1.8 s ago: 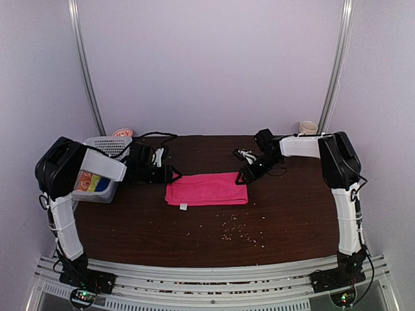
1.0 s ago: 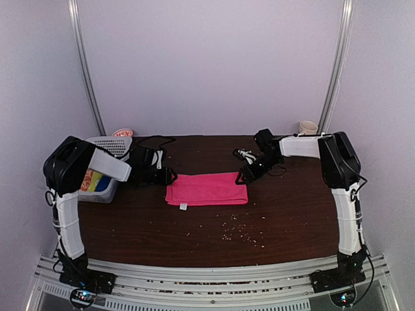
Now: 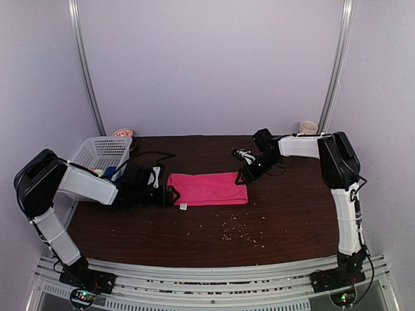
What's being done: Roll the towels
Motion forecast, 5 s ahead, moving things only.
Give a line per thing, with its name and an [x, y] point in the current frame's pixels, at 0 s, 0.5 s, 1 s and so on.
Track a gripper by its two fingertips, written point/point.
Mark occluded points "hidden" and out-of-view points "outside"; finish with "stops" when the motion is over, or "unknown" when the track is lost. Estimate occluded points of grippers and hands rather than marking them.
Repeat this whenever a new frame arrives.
robot's left gripper: [164, 195]/[179, 195] [169, 197]/[181, 196] [171, 193]/[183, 193] [172, 198]/[181, 198] [173, 198]/[177, 198] [172, 197]/[173, 197] [170, 201]/[170, 201] [163, 203]/[171, 203] [163, 169]/[170, 169] [170, 180]/[175, 180] [167, 179]/[173, 179]
robot's right gripper: [236, 183]/[242, 180] [236, 184]/[242, 180] [236, 184]/[242, 180] [236, 184]/[242, 180] [236, 184]/[242, 180] [236, 184]/[242, 181] [236, 184]/[242, 180] [236, 185]/[242, 180] [234, 181]/[240, 177] [233, 174]/[238, 169] [232, 177]/[237, 173]

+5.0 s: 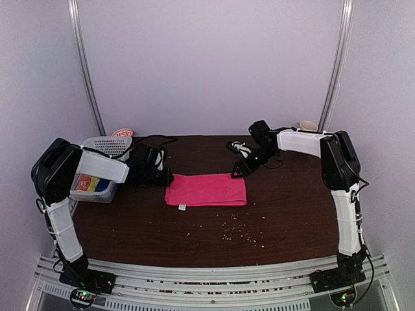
robot's left gripper: [167, 178]/[173, 178] [167, 178]/[170, 178] [169, 178]/[170, 178] [168, 177]/[168, 177] [160, 176]/[166, 176] [170, 163]/[172, 163] [188, 177]/[188, 177] [182, 177]/[182, 177] [169, 170]/[188, 174] [173, 167]/[184, 169] [180, 181]/[185, 182]
robot's right gripper: [232, 177]/[237, 172] [232, 179]/[237, 176] [232, 180]/[237, 176] [235, 180]/[240, 176] [235, 181]/[240, 177] [227, 170]/[233, 165] [213, 168]/[217, 167] [216, 176]/[220, 175] [226, 162]/[232, 160] [211, 168]/[215, 166] [202, 166]/[205, 167]

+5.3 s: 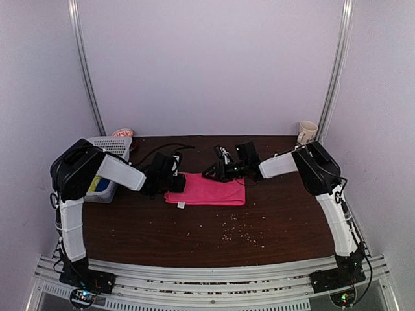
robot's left gripper: [180, 180]/[185, 181] [180, 181]/[185, 181] [178, 179]/[190, 180] [174, 173]/[195, 175] [197, 163]/[203, 164] [198, 171]/[205, 170] [186, 169]/[196, 166] [164, 168]/[179, 167] [155, 152]/[176, 149] [186, 167]/[194, 167] [187, 179]/[192, 180]
robot's right gripper: [204, 174]/[208, 176] [212, 170]/[217, 172] [223, 168]/[230, 169] [225, 157]/[230, 155] [218, 180]/[223, 180] [219, 182]/[224, 182] [219, 183]/[224, 183] [219, 183]/[224, 182] [224, 180]/[230, 178] [226, 187]/[229, 186] [230, 197]/[232, 197]

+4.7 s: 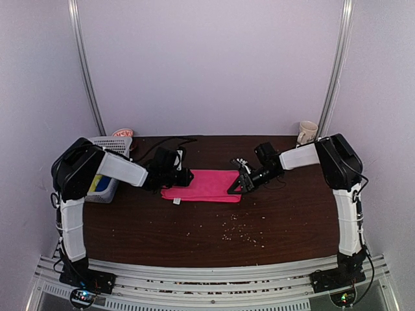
pink towel: [201, 185] [202, 188] [200, 188] [199, 187] [199, 187] [200, 187] [206, 188] [212, 190] [214, 190] [215, 187] [229, 172]
robot's left gripper: [187, 176]/[193, 177] [187, 179]/[193, 179] [185, 178]/[196, 179] [176, 162]/[197, 164] [165, 171]/[186, 173] [158, 177]/[179, 179] [155, 180]/[177, 182] [152, 180]/[174, 182] [151, 183]/[173, 185] [152, 185]/[174, 186] [149, 180]/[172, 182]
robot's right gripper: [228, 192]/[231, 192] [233, 204]/[234, 204] [234, 217]/[235, 215] [229, 179]/[232, 174] [226, 183]/[231, 179] [235, 190]/[241, 186] [240, 211]/[244, 203] [213, 156]/[229, 141] [203, 167]/[219, 153] [207, 170]/[223, 156] [239, 155]/[256, 145]

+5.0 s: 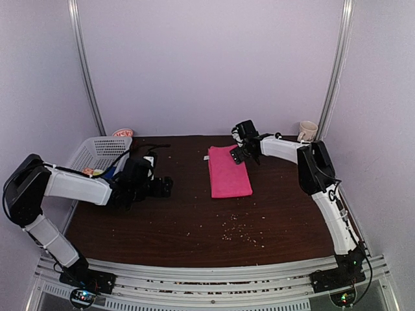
pink towel: [229, 172] [231, 170] [231, 168] [231, 168] [231, 168] [231, 168] [231, 169] [230, 177] [229, 181] stops
robot's left gripper: [150, 181]/[172, 183] [148, 150]/[172, 159] [187, 159]/[196, 184] [212, 174]/[210, 194] [215, 185]/[211, 198] [215, 187]/[214, 192] [216, 190]/[216, 191] [217, 202]/[216, 203] [214, 208]/[214, 208] [213, 205]/[213, 205] [212, 204]/[211, 209]
robot's right gripper: [237, 156]/[254, 145] [248, 130]/[267, 118] [260, 162]/[272, 140] [261, 180]/[269, 156] [261, 180]/[268, 156] [260, 184]/[266, 160] [263, 204]/[263, 178] [258, 218]/[254, 194] [248, 216]/[246, 197] [244, 211]/[243, 200] [240, 206]/[240, 205]

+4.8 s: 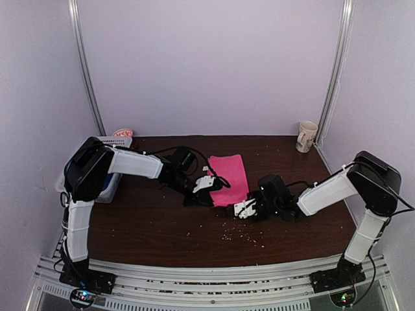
pink towel: [229, 181] [228, 188] [230, 191] [230, 190] [231, 190] [231, 189] [231, 189] [232, 188] [234, 190] [236, 193] [236, 195]
robot's left gripper: [213, 205]/[213, 206] [204, 198]/[202, 215] [208, 202]/[207, 221] [211, 206]/[211, 224] [214, 210]/[215, 222] [218, 211]/[218, 218] [219, 213]/[220, 215] [217, 206]/[218, 209] [219, 210]/[219, 211] [218, 213]/[220, 220] [220, 212]/[222, 218]
robot's right gripper: [242, 205]/[242, 204] [242, 212]/[242, 211] [246, 214]/[246, 214] [246, 211]/[246, 211] [248, 209]/[248, 208] [247, 207]/[247, 206] [247, 206]/[247, 205] [248, 205]/[249, 205] [250, 206]/[250, 206] [254, 216]/[254, 215] [253, 217]/[253, 216]

